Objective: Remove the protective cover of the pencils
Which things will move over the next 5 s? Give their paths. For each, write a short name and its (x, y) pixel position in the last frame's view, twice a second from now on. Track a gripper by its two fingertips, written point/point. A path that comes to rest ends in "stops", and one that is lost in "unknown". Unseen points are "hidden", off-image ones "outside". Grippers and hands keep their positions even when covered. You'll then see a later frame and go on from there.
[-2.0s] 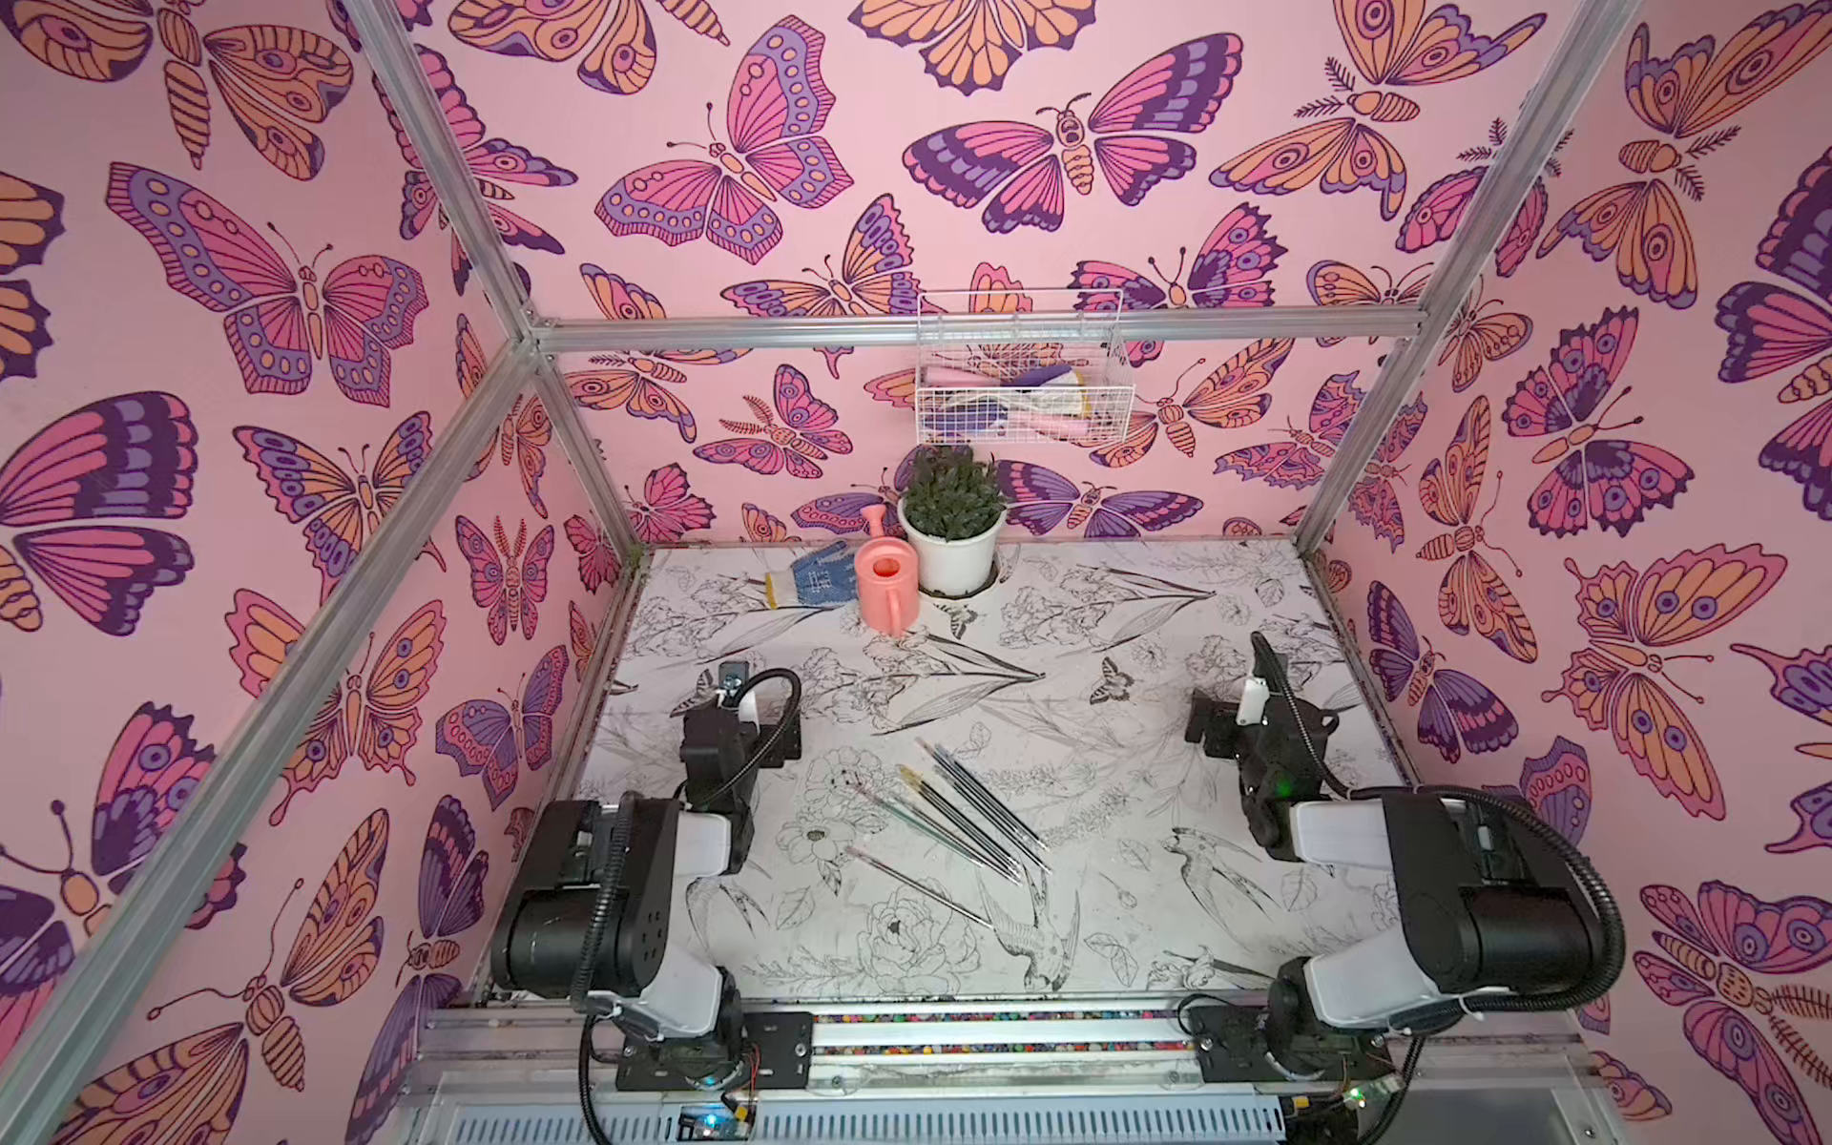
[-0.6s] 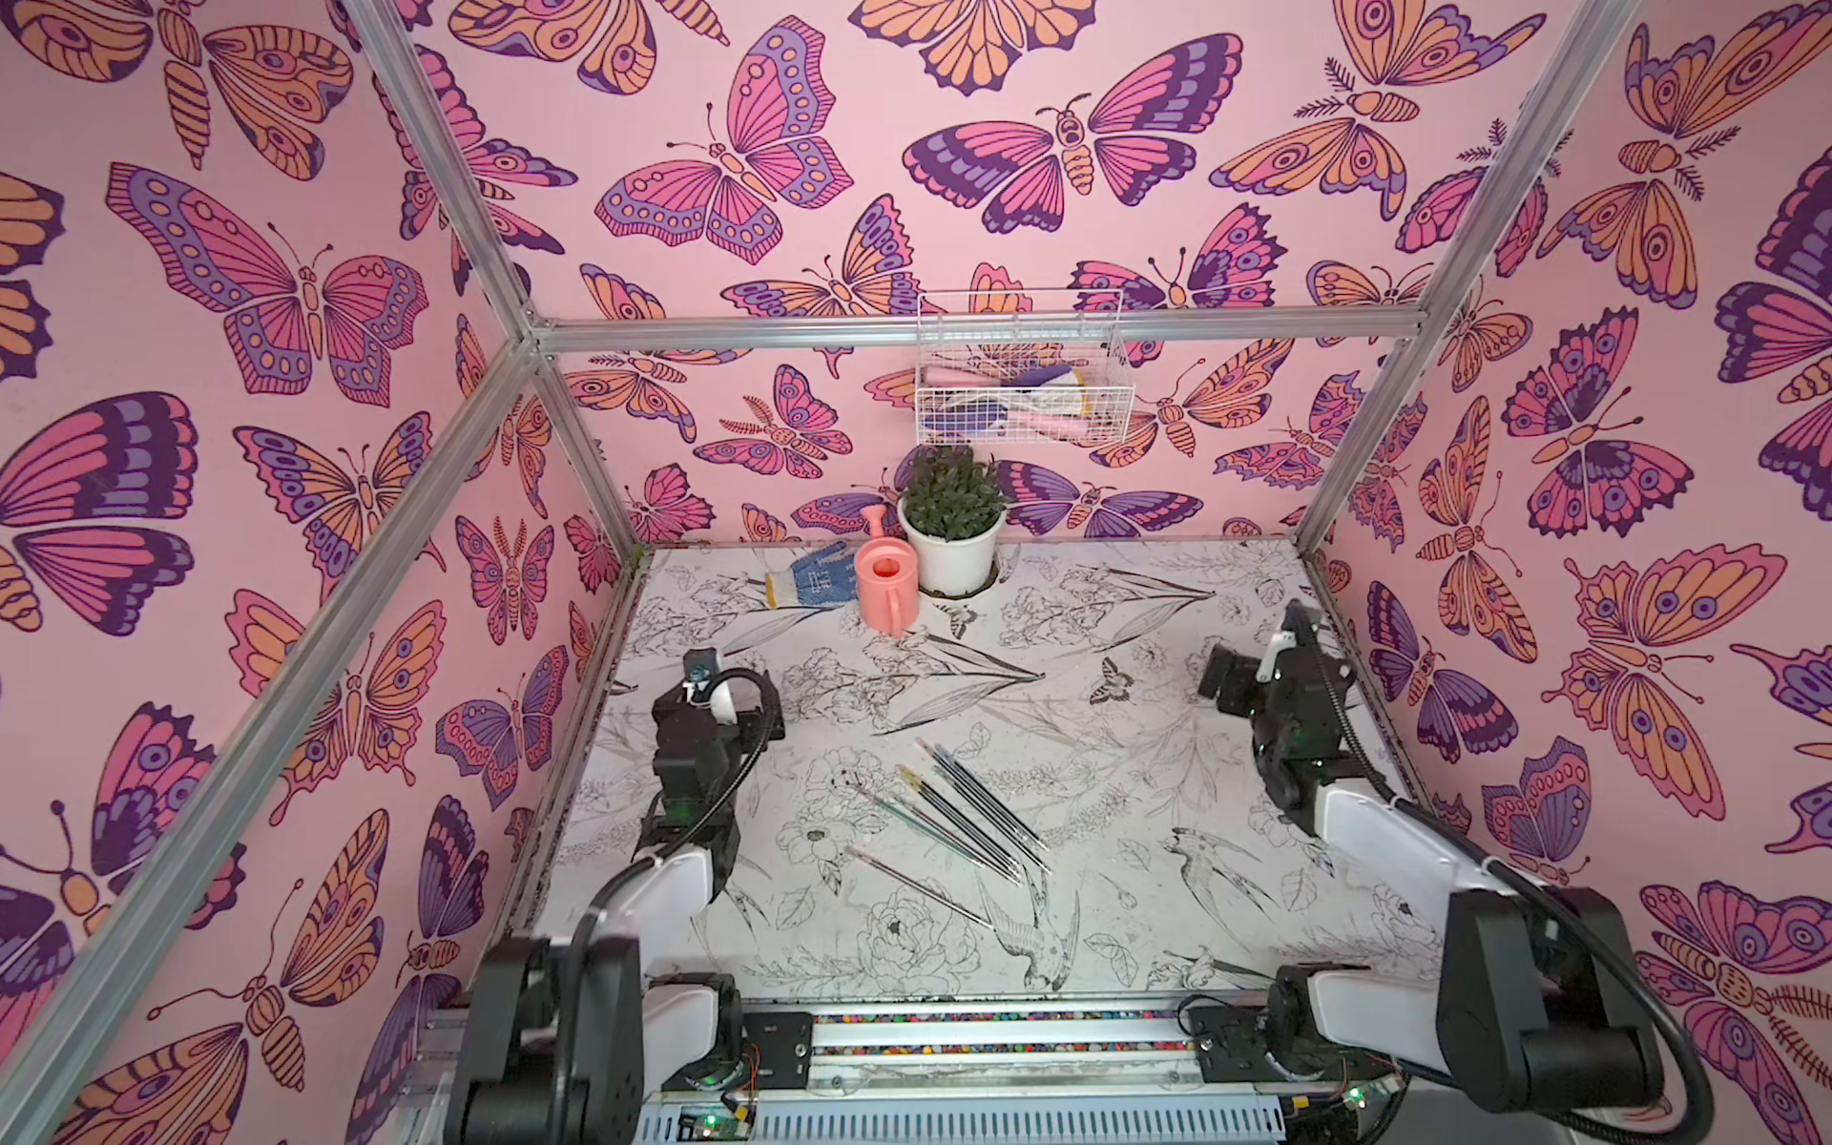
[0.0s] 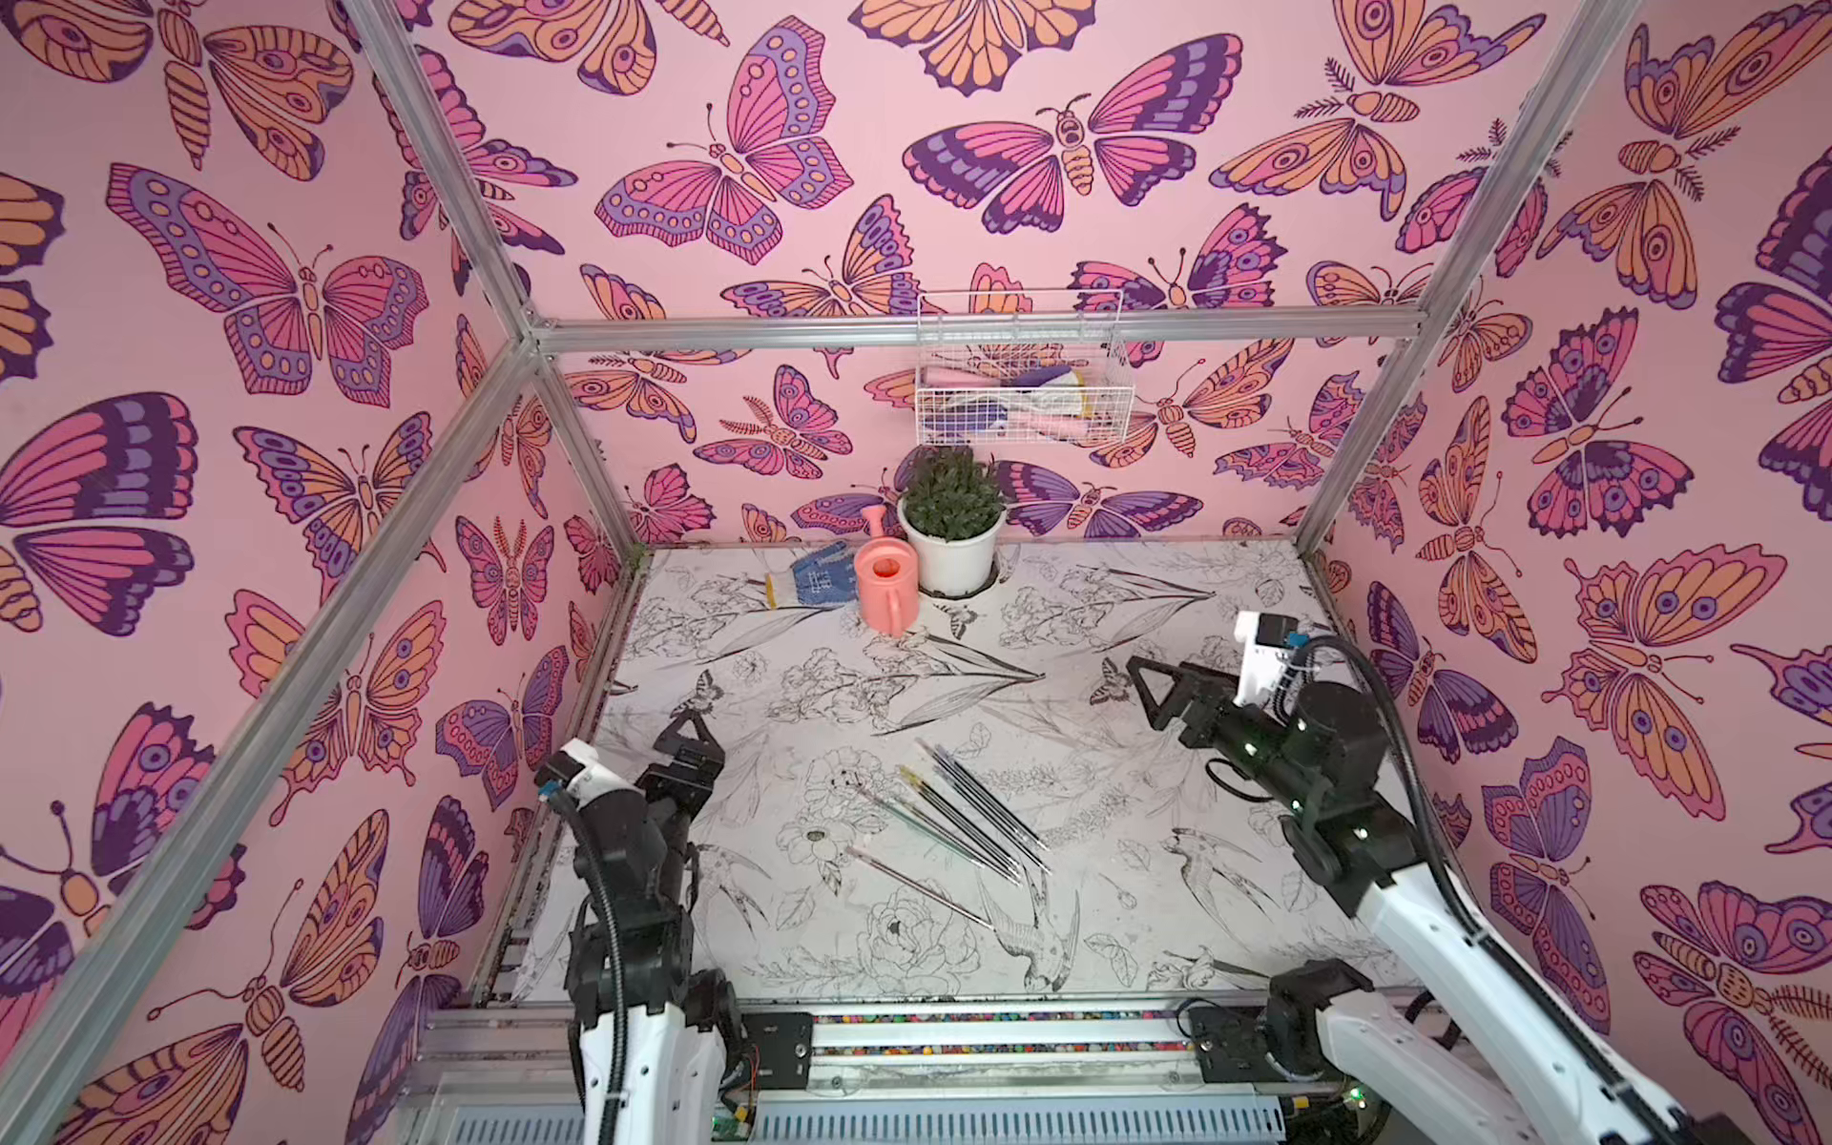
red pencil: (922, 887) (922, 887) (922, 887) (922, 887) (922, 887) (922, 887) (919, 888) (913, 890) (913, 847) (939, 836) (918, 839)
clear cap of red pencil: (856, 853) (856, 853) (856, 853) (856, 853) (856, 853) (856, 853) (855, 851) (853, 847) (850, 787) (879, 779) (853, 777)
robot's left gripper: (655, 768)/(690, 712) (666, 817)/(692, 739) (704, 871)/(733, 794) (724, 875)/(752, 800) (726, 873)/(754, 799) (728, 873)/(756, 798) (729, 872)/(757, 797) (735, 870)/(762, 796) (774, 815)/(791, 755) (775, 777)/(784, 755) (805, 767)/(820, 751)
robot's right gripper: (1137, 660)/(1179, 666) (1047, 750)/(1102, 731) (917, 885)/(965, 832) (918, 913)/(949, 872) (920, 913)/(951, 874) (920, 914)/(946, 882) (913, 902)/(919, 894) (908, 898)/(911, 894) (912, 855)/(915, 851) (941, 852)/(944, 848) (914, 852)/(918, 848)

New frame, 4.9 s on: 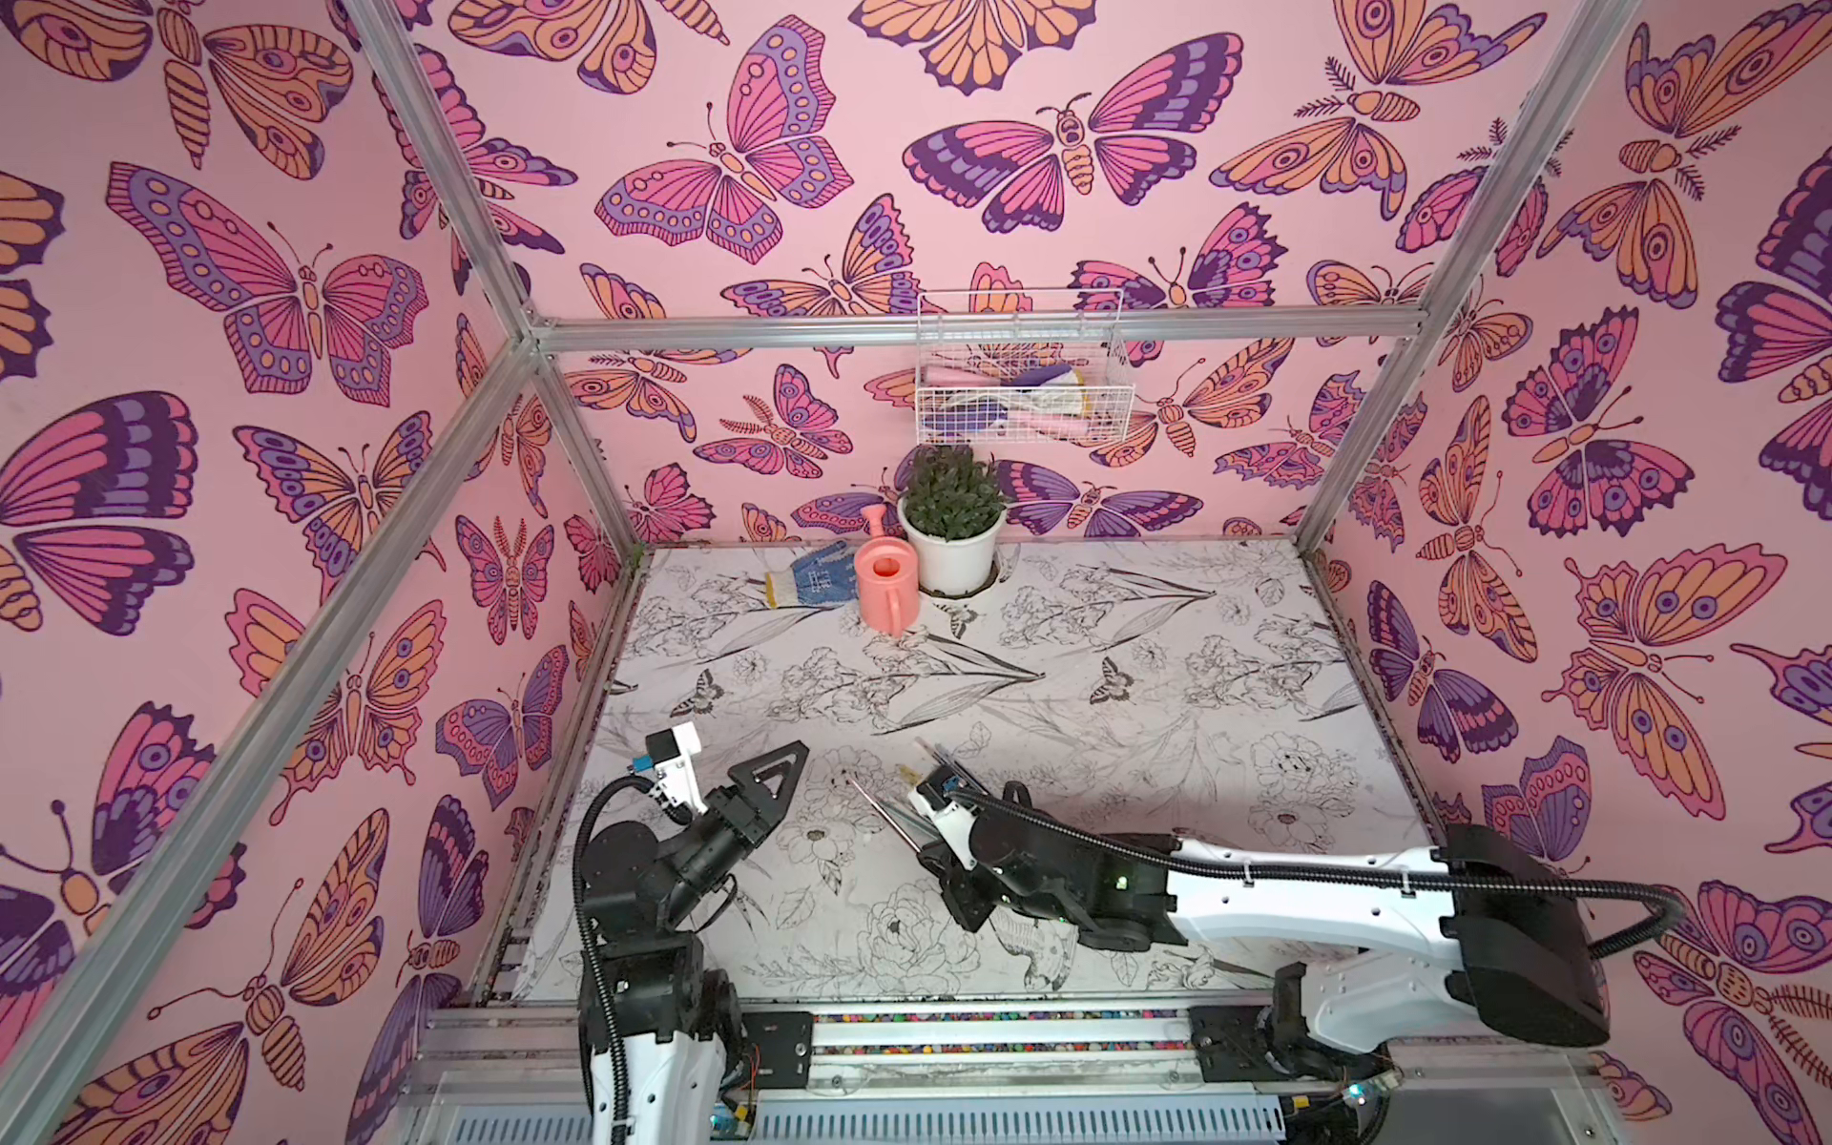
robot's left gripper: (789, 766)/(803, 745) (841, 772)/(858, 761) (852, 767)/(864, 762) (856, 765)/(863, 761) (858, 764)/(864, 761) (861, 761)/(864, 759) (855, 759)/(857, 758) (854, 761)/(856, 759) (847, 763)/(850, 761) (843, 753)/(844, 751) (834, 746)/(836, 744)
robot's right gripper: (921, 855)/(924, 851) (914, 841)/(918, 838) (912, 840)/(916, 836) (907, 847)/(911, 844) (903, 843)/(906, 839) (904, 842)/(907, 839) (902, 840)/(905, 837) (903, 841)/(906, 838) (902, 843)/(905, 840) (884, 845)/(896, 834) (846, 848)/(878, 817)

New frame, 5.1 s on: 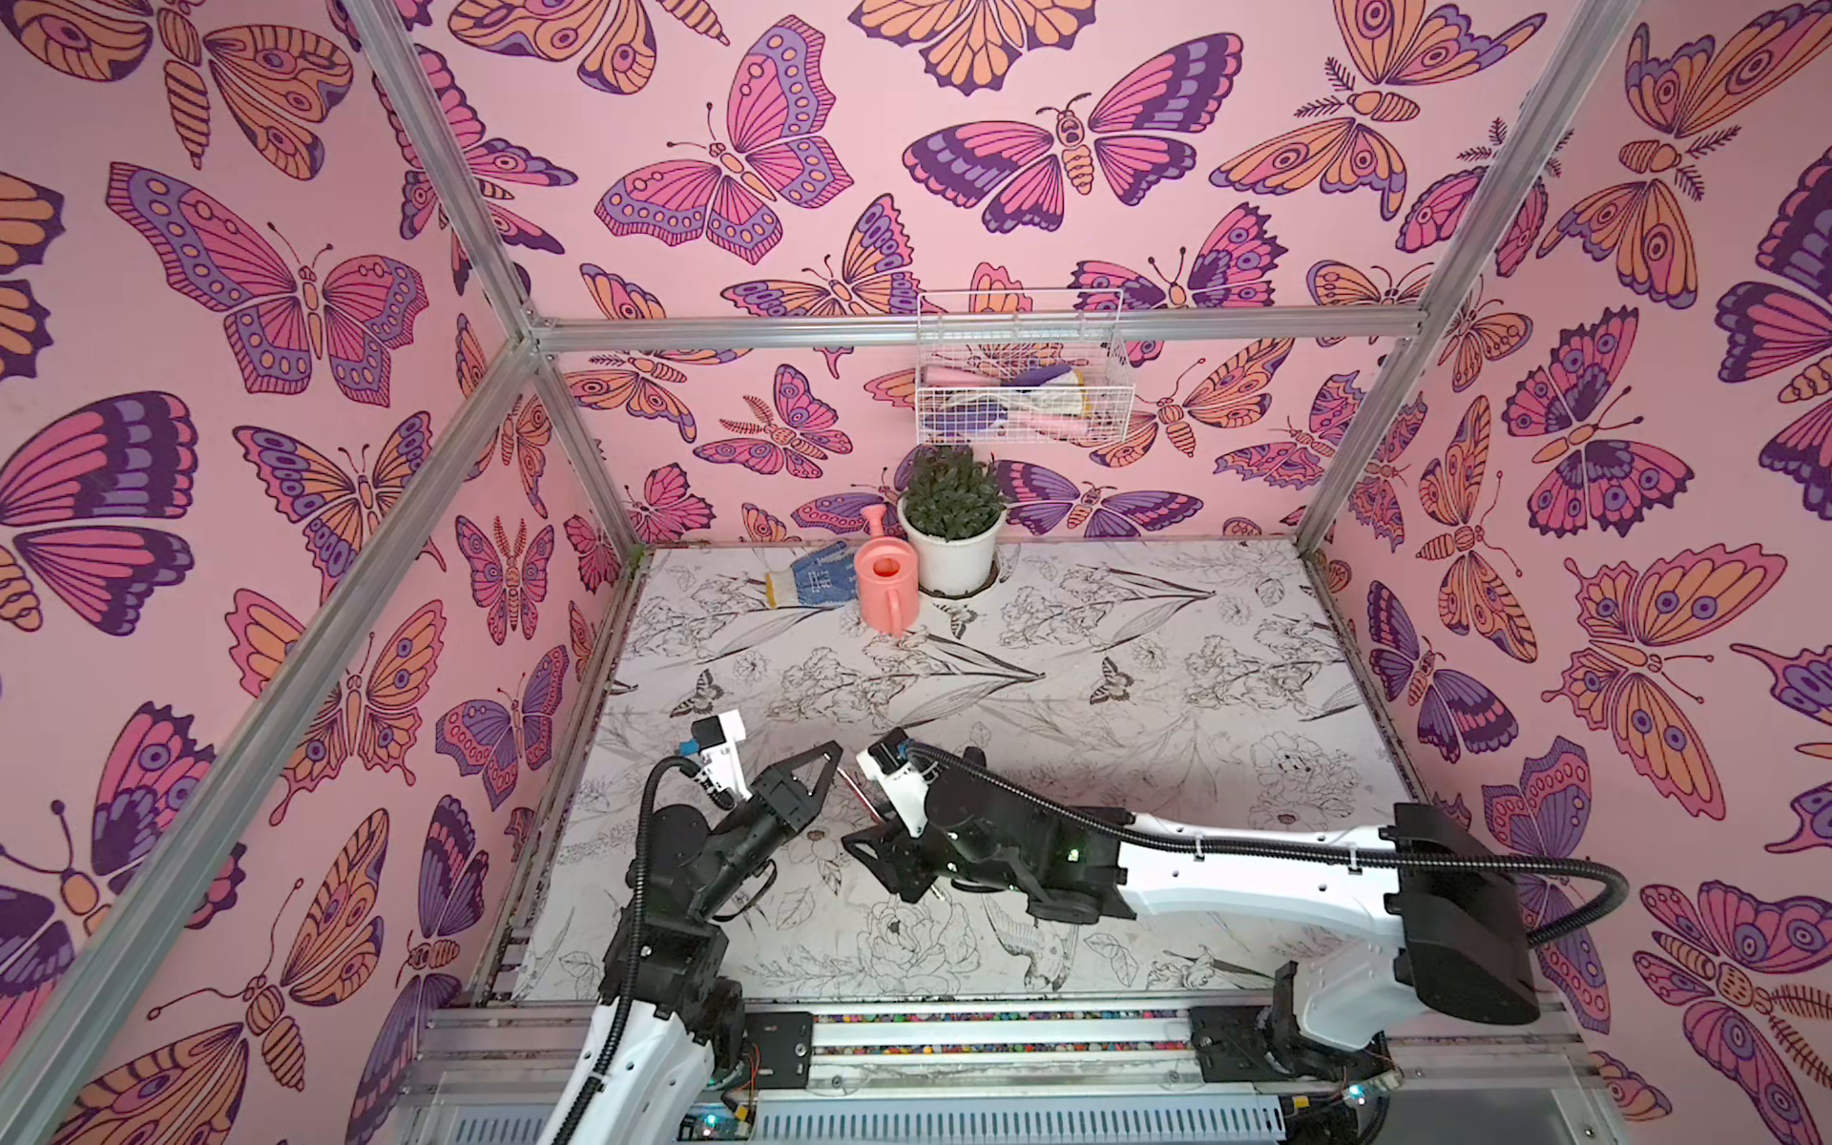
red pencil: (893, 833) (893, 839) (919, 870) (925, 905) (899, 907) (896, 907) (891, 910) (884, 910) (878, 909) (873, 907) (869, 895)
robot's left gripper: (834, 748)/(836, 746) (834, 753)/(836, 751) (809, 741)/(812, 738) (812, 762)/(814, 759) (816, 781)/(818, 777) (810, 774)/(812, 770) (787, 776)/(790, 771) (790, 796)/(794, 791) stops
robot's right gripper: (845, 839)/(870, 815) (861, 830)/(865, 827) (889, 863)/(892, 860) (897, 893)/(900, 889) (871, 901)/(875, 897) (872, 902)/(875, 899) (872, 906)/(876, 903) (865, 910)/(869, 906) (855, 910)/(859, 906) (854, 909)/(857, 905) (855, 894)/(859, 890)

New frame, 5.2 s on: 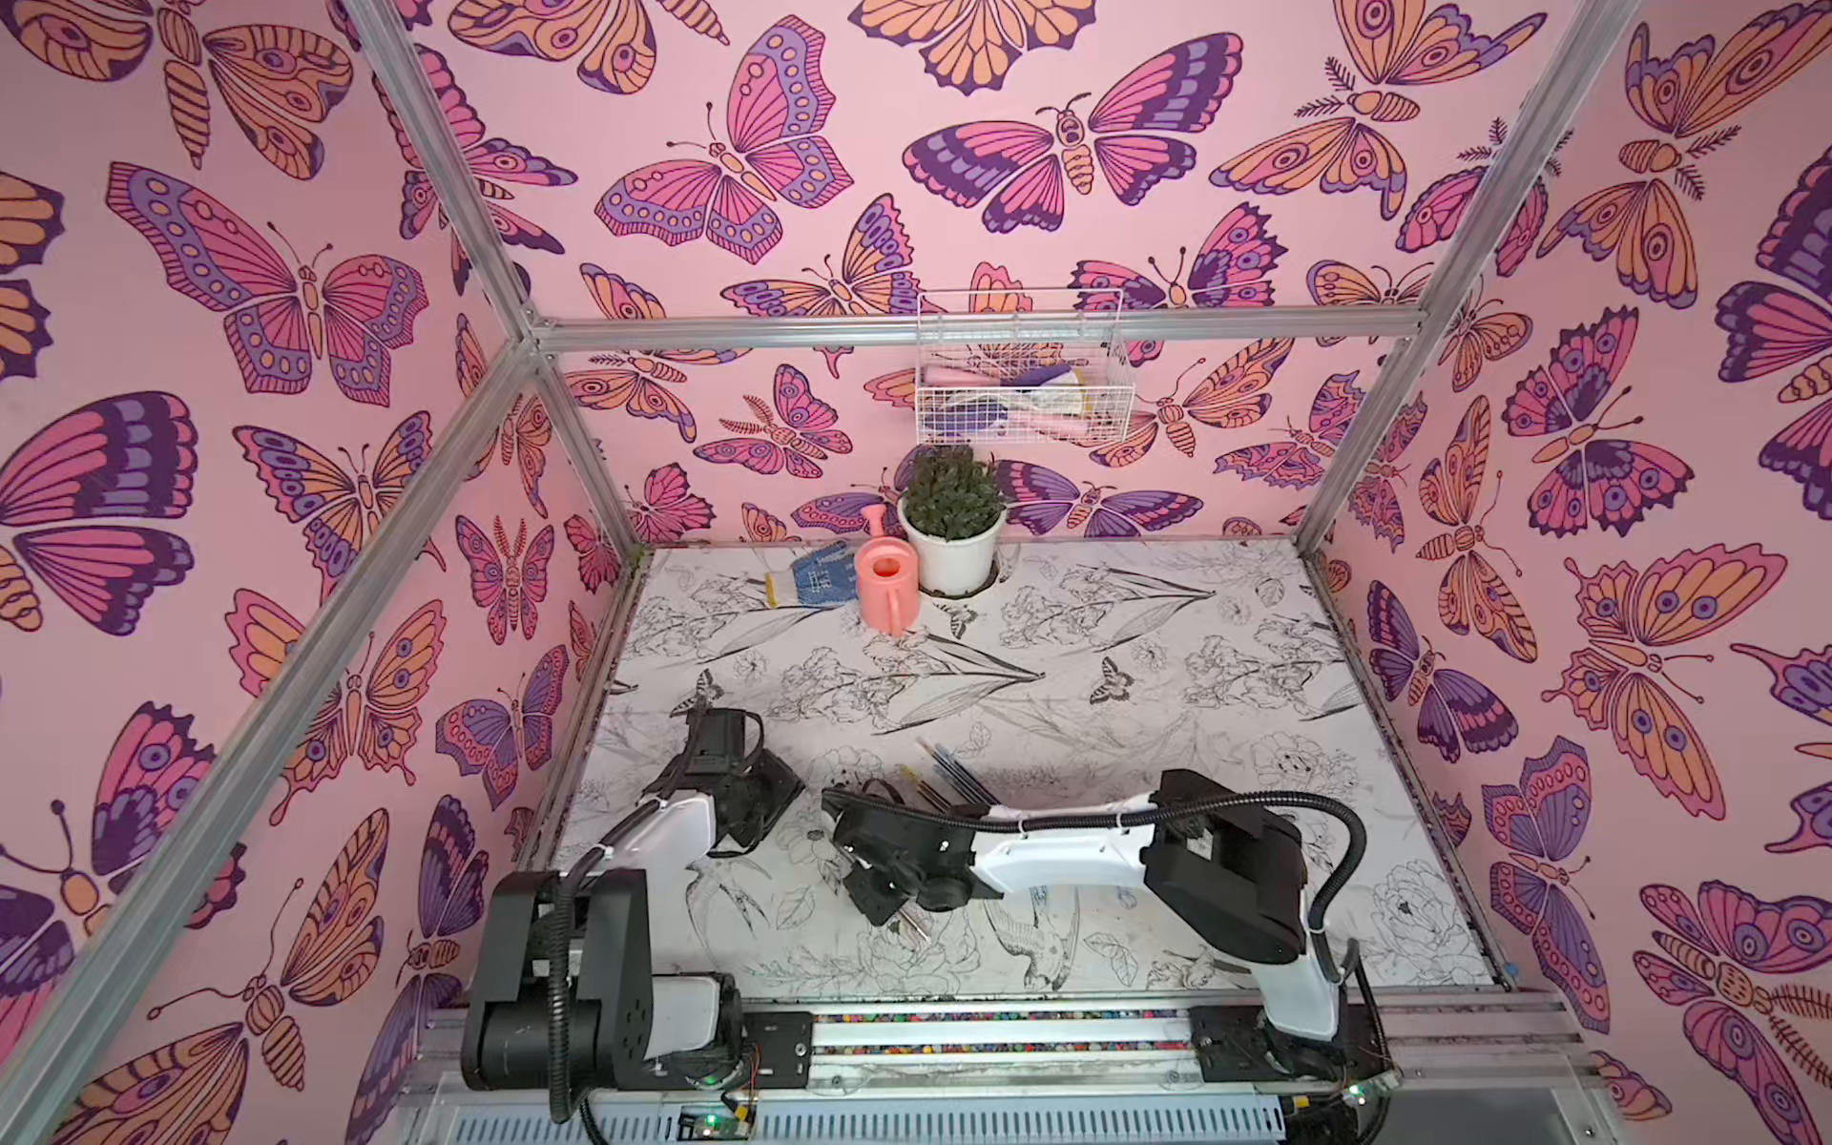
green pencil: hidden hidden hidden hidden (933, 833) (933, 833) (932, 835) (923, 846) (909, 863) stops
clear cap of green pencil: hidden hidden hidden hidden (867, 793) (867, 793) (866, 795) (859, 806) (847, 823) stops
robot's left gripper: (779, 807)/(799, 782) (771, 800)/(798, 766) (774, 792)/(799, 757) (785, 785)/(810, 752) (802, 788)/(828, 756) stops
robot's right gripper: (854, 880)/(858, 876) (842, 873)/(850, 866) (851, 872)/(867, 858) (916, 827)/(933, 814) (936, 837)/(950, 827) (932, 842)/(946, 832) (927, 847)/(940, 837) (922, 848)/(931, 841) (912, 868)/(921, 860) (893, 883)/(905, 873) (890, 875)/(894, 871)

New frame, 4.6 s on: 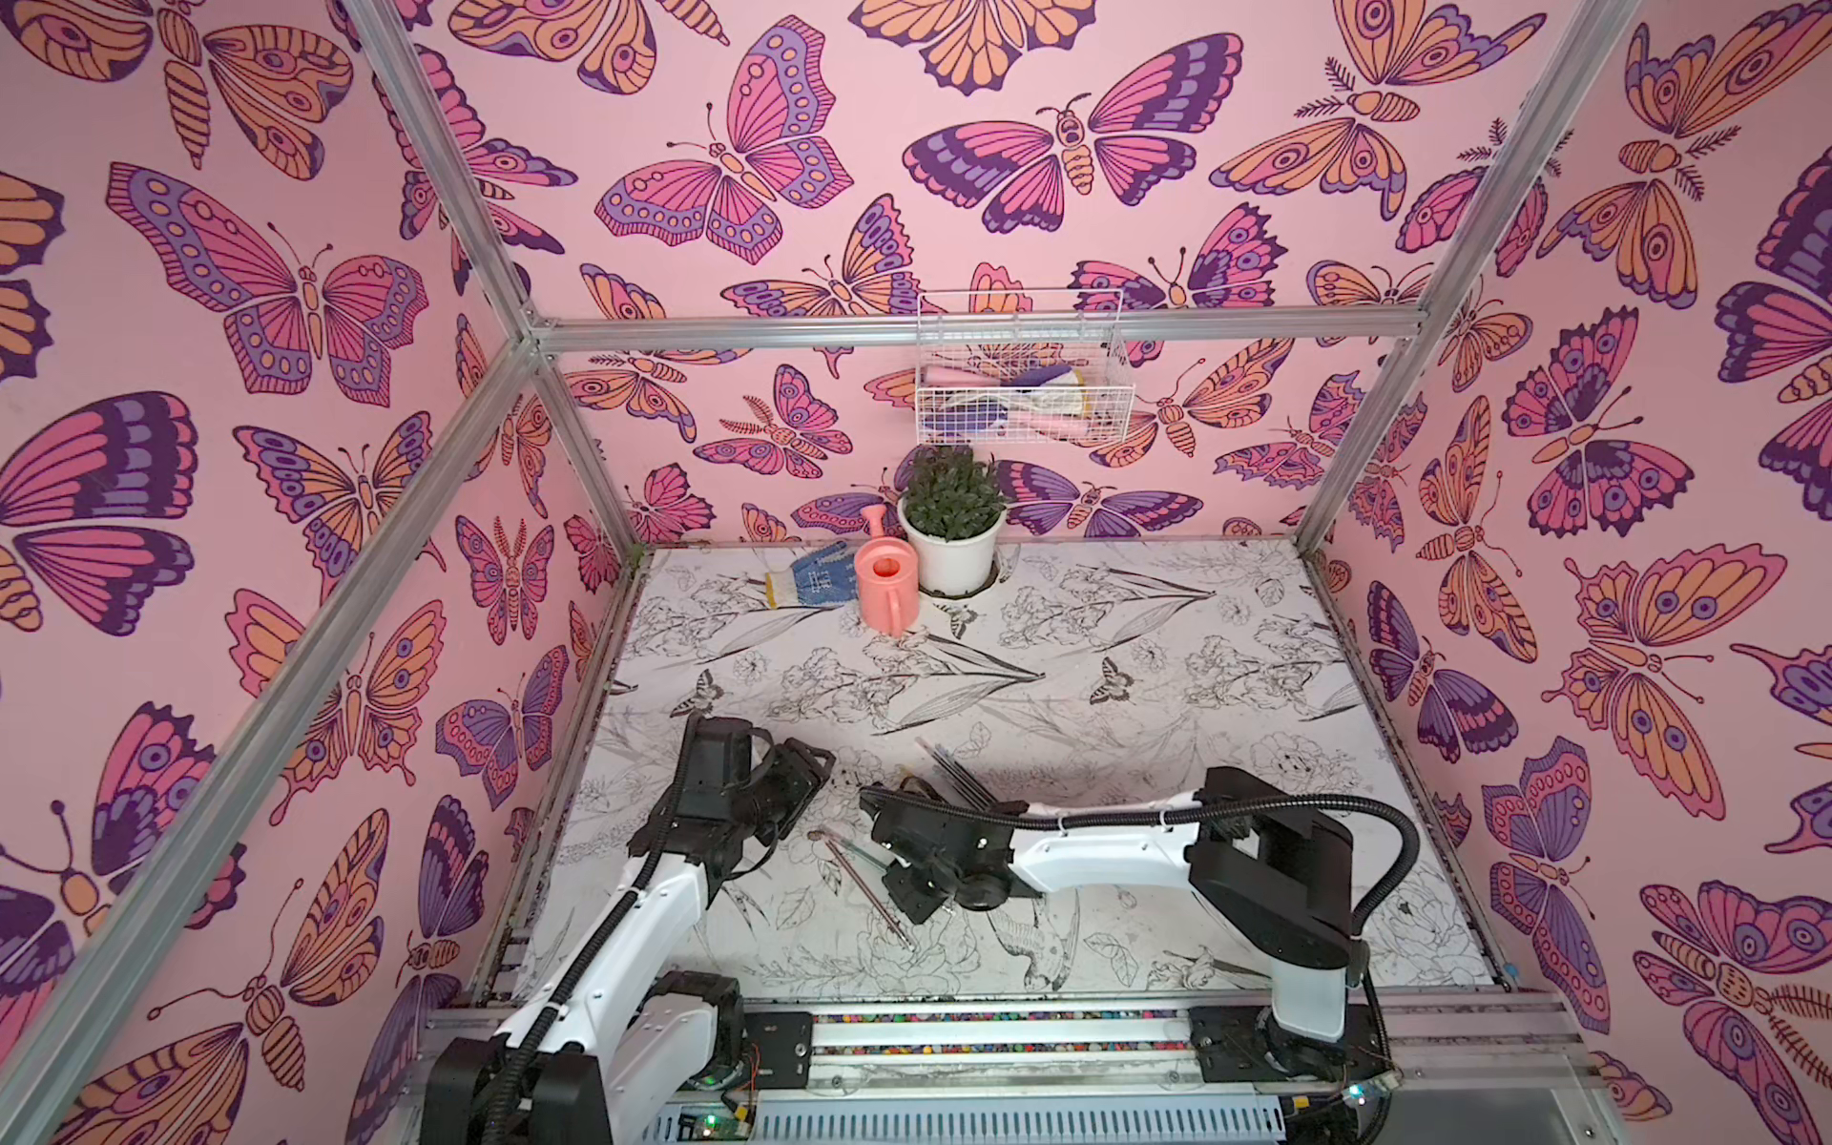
green pencil: (902, 873) (899, 870) (918, 849) (924, 842) (922, 842) (920, 842) (918, 842) (912, 840) (907, 839) (909, 840) (915, 852)
clear cap of green pencil: (842, 833) (842, 824) (861, 793) (867, 783) (867, 777) (864, 774) stops
robot's left gripper: (808, 791)/(832, 757) (812, 788)/(836, 755) (846, 778)/(871, 749) (842, 763)/(868, 735) (842, 769)/(867, 742) (850, 767)/(863, 753) (855, 762)/(860, 757) stops
robot's right gripper: (890, 882)/(902, 871) (891, 874)/(894, 871) (903, 850)/(907, 847) (911, 843)/(914, 840) (906, 827)/(910, 825) (903, 825)/(906, 822) (899, 827)/(903, 824) (886, 836)/(908, 820) (880, 826)/(885, 823) (881, 830)/(885, 827) (887, 848)/(891, 845)

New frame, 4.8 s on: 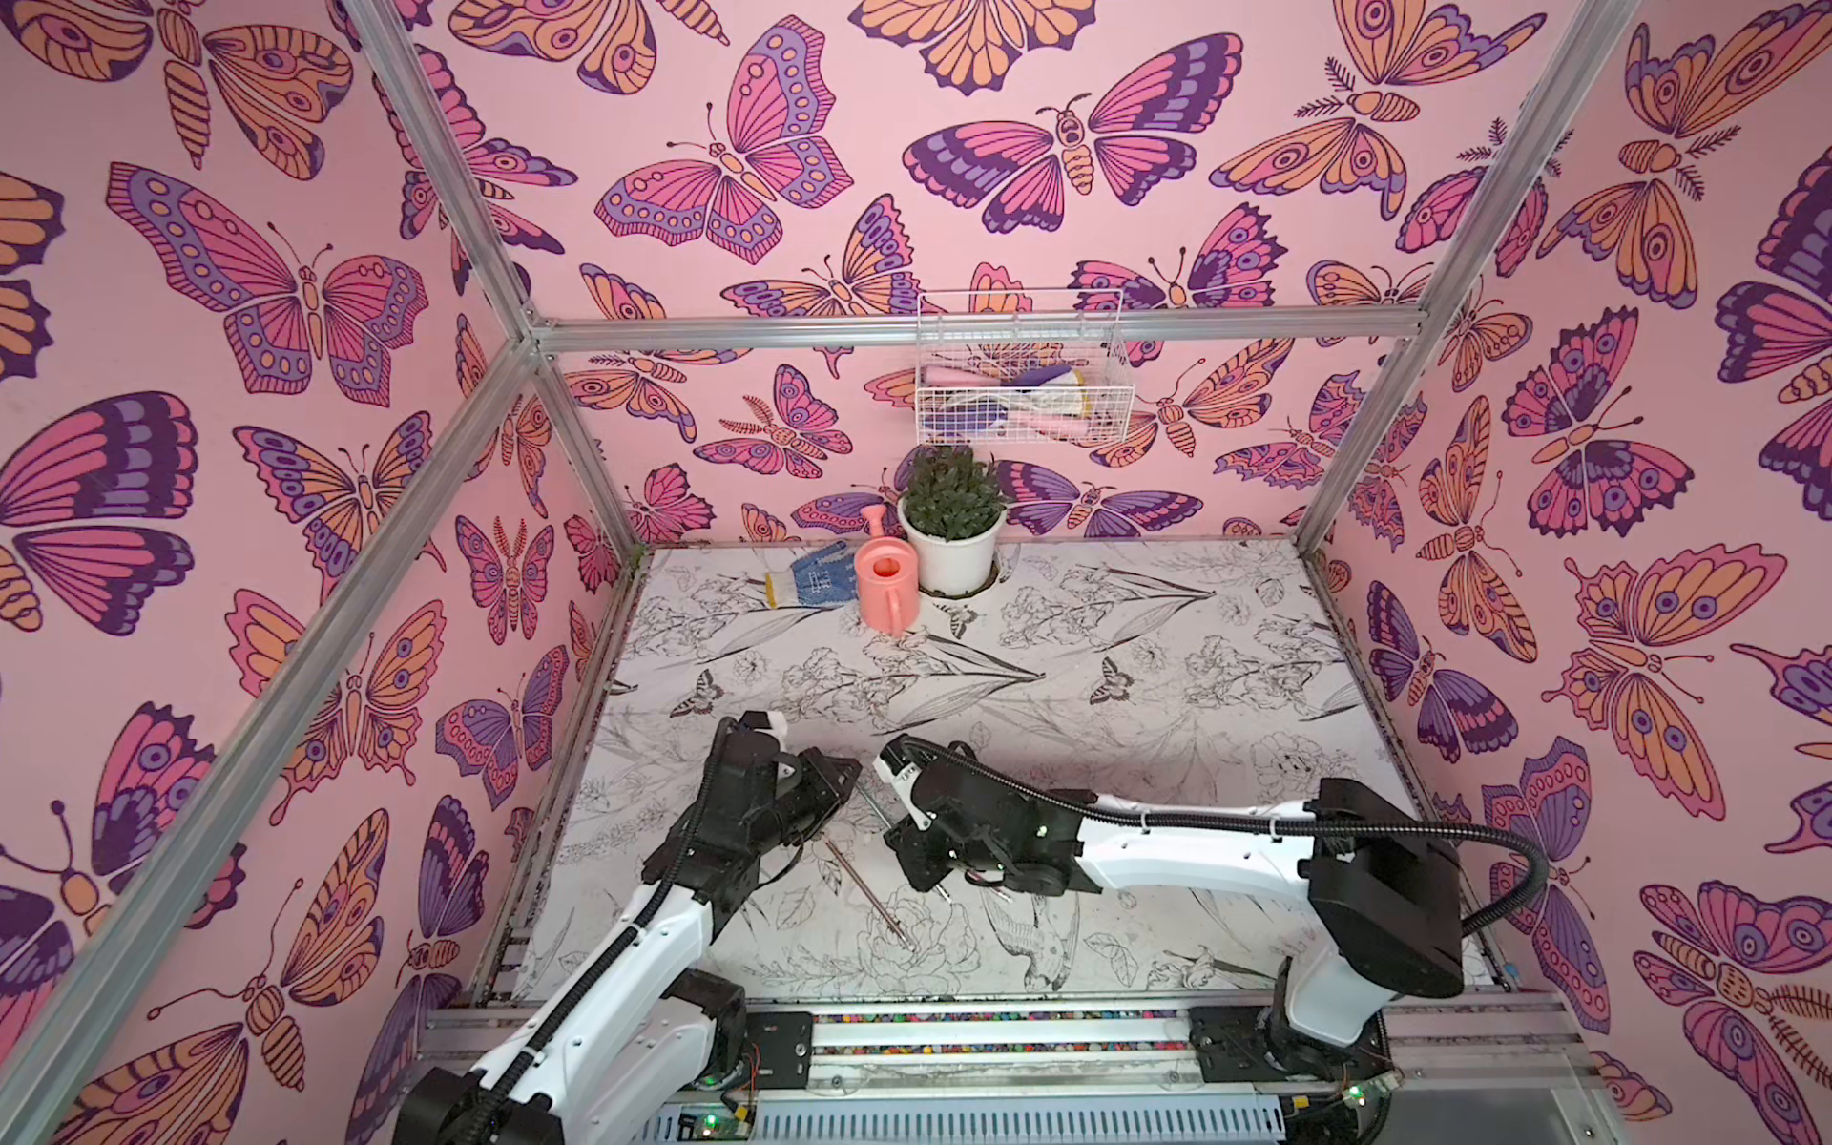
green pencil: (913, 844) (920, 867) (926, 887) (924, 902) stops
robot's left gripper: (852, 769)/(856, 765) (843, 765)/(847, 760) (834, 764)/(838, 759) (837, 771)/(841, 766) (839, 767)/(844, 762) (843, 762)/(847, 757) (837, 762)/(842, 757) (834, 771)/(843, 761) (830, 768)/(844, 753) (814, 771)/(844, 730) (820, 769)/(846, 725)
robot's right gripper: (884, 837)/(888, 834) (885, 867)/(889, 864) (922, 891)/(926, 888) (918, 903)/(922, 900) (902, 901)/(914, 891) (904, 899)/(916, 889) (907, 898)/(919, 887) (908, 895)/(921, 884) (938, 849)/(956, 834) (963, 873)/(981, 859) (952, 877)/(970, 864)

